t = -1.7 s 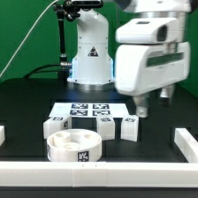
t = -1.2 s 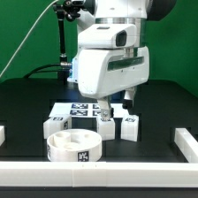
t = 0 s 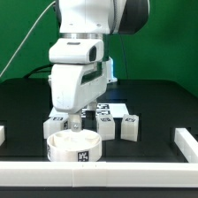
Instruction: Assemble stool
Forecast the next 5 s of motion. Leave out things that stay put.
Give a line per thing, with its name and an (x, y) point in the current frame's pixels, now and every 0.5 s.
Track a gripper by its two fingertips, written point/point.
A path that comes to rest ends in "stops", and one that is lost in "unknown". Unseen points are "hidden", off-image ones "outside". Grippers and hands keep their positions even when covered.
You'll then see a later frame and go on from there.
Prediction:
round white stool seat: (74, 147) (74, 147) (74, 147) (74, 147) (86, 148) (98, 150) (125, 152) (141, 154) (160, 155) (162, 156) (162, 156)
gripper: (78, 130)/(88, 121) (78, 140)/(88, 129) (75, 145)/(86, 133) (79, 141)/(82, 137) (80, 139)/(81, 139) (97, 141)/(98, 141) (139, 146)/(139, 145) (142, 146)/(142, 145) (159, 147)/(159, 146) (162, 147)/(162, 146) (164, 140)/(164, 130)

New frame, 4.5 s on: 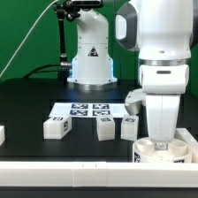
gripper: (162, 147)/(162, 146) (164, 140)/(164, 130) (153, 119)/(162, 113) (138, 119)/(148, 112) (124, 119)/(144, 114) (117, 120)/(146, 115) (117, 118)/(151, 116) (116, 121)/(149, 120) (113, 123)/(146, 123) (118, 119)/(151, 119) (116, 123)/(148, 122)

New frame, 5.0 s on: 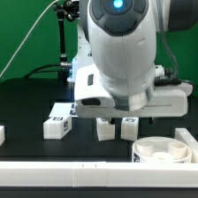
white tagged stool leg: (130, 127) (130, 127) (130, 127) (132, 127) (135, 124) (139, 114) (143, 107) (145, 102) (147, 106) (151, 110) (156, 113)
white tagged stool leg: (105, 127) (105, 125) (103, 124) stops
gripper: (116, 123)/(148, 122) (117, 125)/(149, 126) (114, 128)/(145, 130) (120, 129)/(144, 131) (126, 130)/(141, 131) (131, 111)/(148, 110) (134, 112)/(151, 111) (135, 103)/(154, 101) (135, 106)/(155, 104) (139, 101)/(160, 99) (146, 104)/(166, 102)

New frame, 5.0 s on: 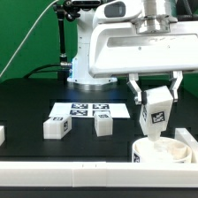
white tagged stool leg: (156, 113) (160, 115) (162, 116) (160, 121) (164, 126) (168, 127) (172, 127) (173, 127) (175, 129) (176, 131) (176, 132)
gripper: (146, 104)/(166, 102) (147, 103)/(167, 102) (153, 104)/(173, 104) (150, 111)/(170, 111) (153, 113)/(173, 113) (160, 113)/(180, 113) (164, 113)/(183, 113) (165, 113)/(184, 113) (171, 114)/(190, 114) (167, 117)/(186, 117) (168, 121)/(187, 120)

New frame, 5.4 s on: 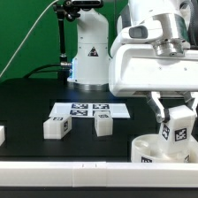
gripper: (168, 121)/(187, 120) (162, 121)/(196, 121) (169, 105)/outside (170, 101)/outside (175, 108)/outside (175, 108)/outside (170, 112)/(193, 105) (173, 114)/(181, 105) (183, 117)/(172, 108) (182, 126)/(168, 115) (176, 123)/(170, 117)

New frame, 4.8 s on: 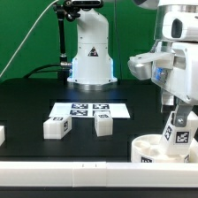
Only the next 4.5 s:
white tagged stool leg: (179, 136) (178, 136) (177, 137) (177, 137) (179, 138) (179, 138) (178, 137) (177, 136) (175, 136) (174, 137)
gripper: (178, 125)/(168, 116) (174, 123)/(171, 118) (168, 123)/(175, 119) (165, 122)/(181, 120) (166, 121)/(186, 120) (166, 120)/(188, 122) (175, 120)/(193, 123) (181, 118)/(193, 124) (179, 113)/(195, 122) (175, 104)/outside

